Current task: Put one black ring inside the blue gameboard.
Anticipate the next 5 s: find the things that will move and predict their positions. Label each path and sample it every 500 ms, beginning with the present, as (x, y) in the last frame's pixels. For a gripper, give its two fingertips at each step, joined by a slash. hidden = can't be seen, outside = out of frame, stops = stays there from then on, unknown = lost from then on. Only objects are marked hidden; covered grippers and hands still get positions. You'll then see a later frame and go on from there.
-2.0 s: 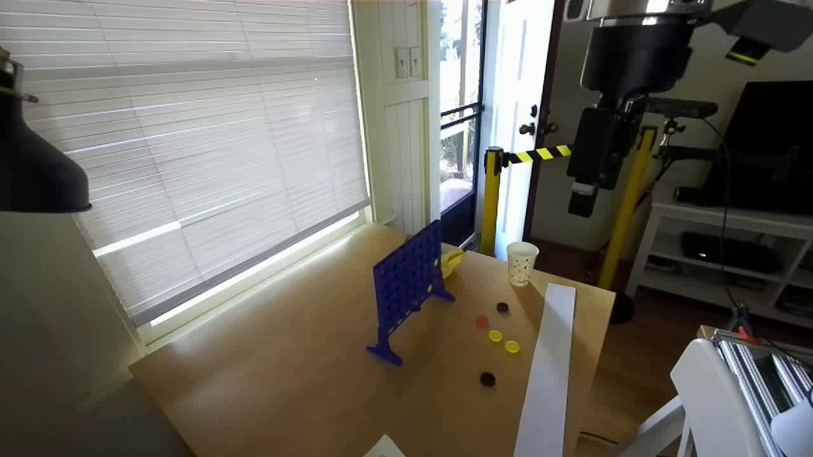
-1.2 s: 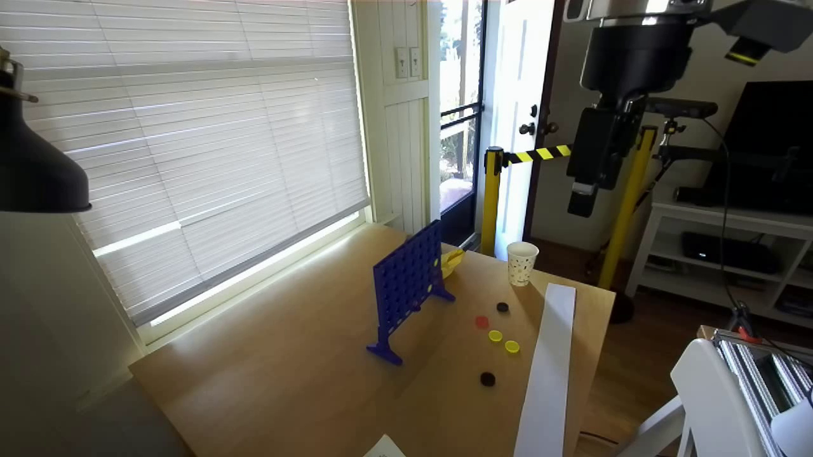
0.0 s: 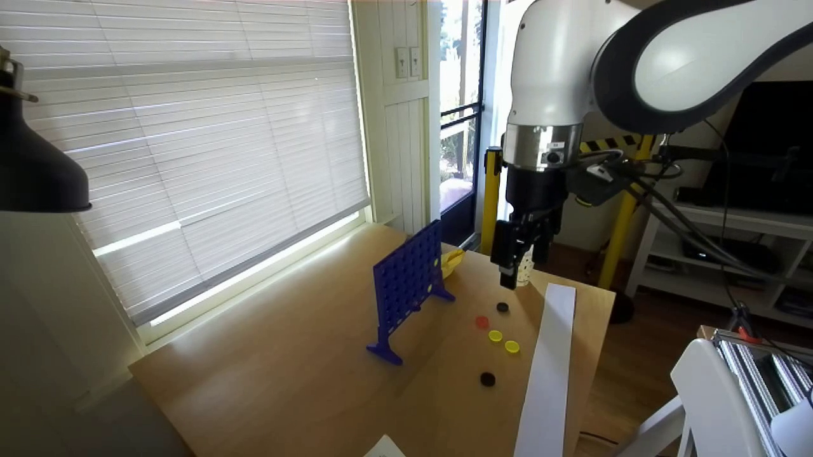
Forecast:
gripper: (539, 263)/(510, 285) (537, 289)/(513, 314) (537, 299)/(515, 326) (535, 302)/(512, 328) (522, 316)/(498, 341) (516, 334)/(492, 360) (513, 342)/(490, 368) (510, 352)/(488, 379) (499, 365)/(478, 392) (492, 368)/(474, 394) (486, 373)/(478, 385)

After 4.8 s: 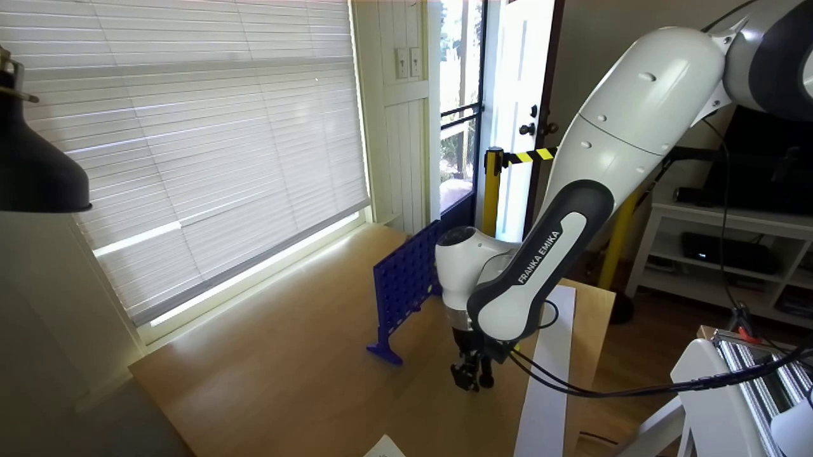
black ring: (488, 380) (488, 380) (481, 328) (474, 273) (464, 223) (442, 210) (433, 198) (428, 200) (422, 216) (420, 223) (419, 231)
gripper: (487, 374)/(475, 391) (489, 372)/(481, 383) (488, 334)/(479, 343) (483, 257)/(474, 263) (472, 225)/(463, 230) (451, 194)/(442, 199) (436, 196)/(428, 201) (432, 194)/(424, 199) (426, 210)/(418, 216) (418, 210)/(411, 216) (421, 227)/(413, 234)

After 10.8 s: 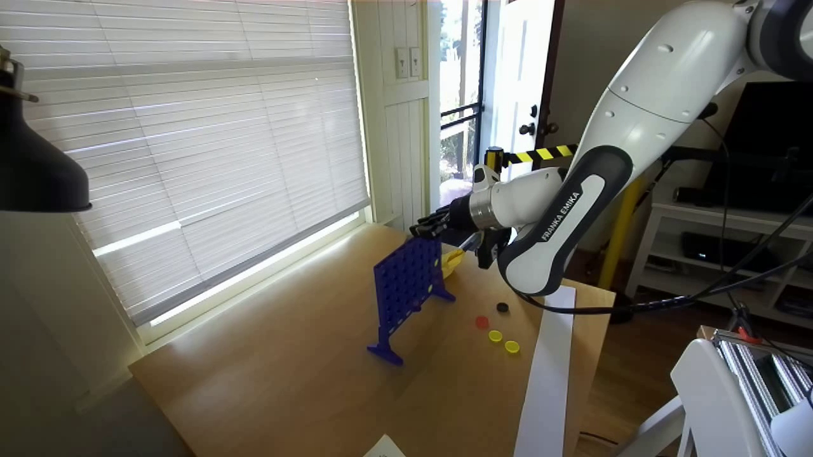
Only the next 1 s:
black ring: (417, 234) (417, 303) (417, 303)
gripper: (418, 226)/(411, 232) (424, 196)/(407, 212) (451, 207)/(433, 223)

